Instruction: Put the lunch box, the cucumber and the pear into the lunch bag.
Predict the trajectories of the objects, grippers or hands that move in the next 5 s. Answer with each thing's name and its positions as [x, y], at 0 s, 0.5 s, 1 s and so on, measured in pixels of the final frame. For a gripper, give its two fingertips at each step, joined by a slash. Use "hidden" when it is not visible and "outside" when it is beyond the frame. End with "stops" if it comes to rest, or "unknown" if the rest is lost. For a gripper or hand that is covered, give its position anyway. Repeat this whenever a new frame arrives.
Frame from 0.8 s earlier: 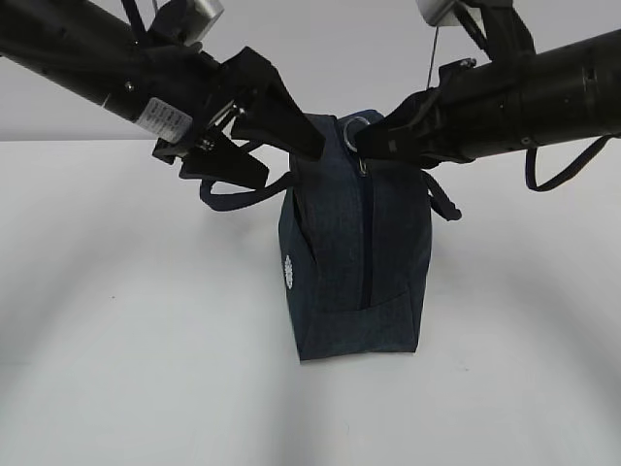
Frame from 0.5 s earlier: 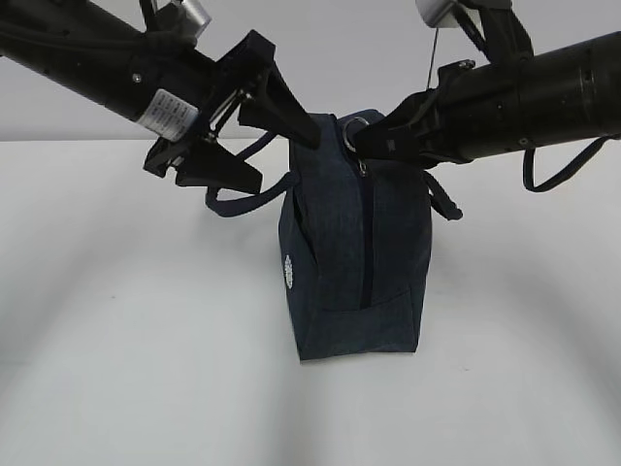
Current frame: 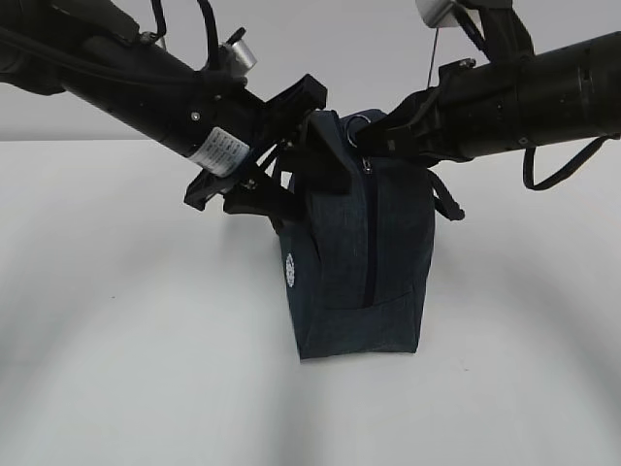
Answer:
dark blue fabric lunch bag: [356, 236] [353, 236] [351, 239] [349, 241] [346, 244] [346, 244] [346, 244] [343, 241] [333, 230] stops
robot's left gripper: [315, 212]/[348, 189] [324, 213]/[327, 211] [317, 234]/[320, 233] [316, 236]/[319, 235] [260, 224]/[308, 203] [260, 70]/[298, 38] [294, 135]/[323, 118] [314, 131]/[316, 130] [315, 101]/[317, 100] [282, 106]/[315, 86] [209, 109]/[245, 98]
robot's right gripper: [359, 144]/[359, 144] [346, 115]/[346, 115] [349, 87]/[349, 87] [337, 124]/[337, 124] [339, 113]/[339, 113] [338, 116]/[338, 116] [338, 117]/[338, 117] [338, 120]/[338, 120] [353, 133]/[353, 133] [337, 116]/[355, 109] [366, 104]/[395, 109]

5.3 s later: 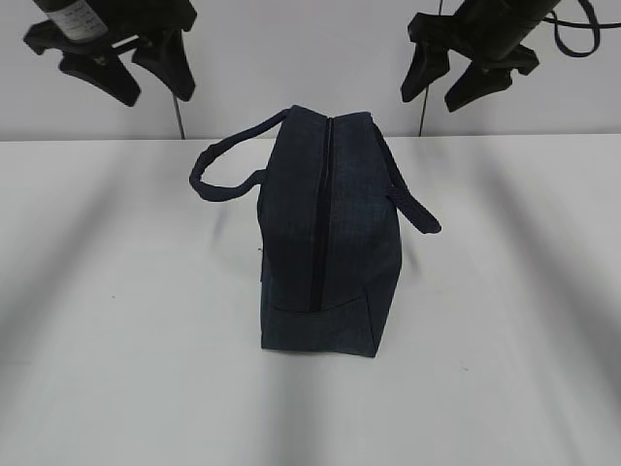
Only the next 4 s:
robot's left gripper: [140, 96]/[184, 91] [47, 139]/[100, 141] outside outside outside stops
robot's right gripper: [407, 99]/[444, 106] [483, 159]/[530, 161] outside outside stops

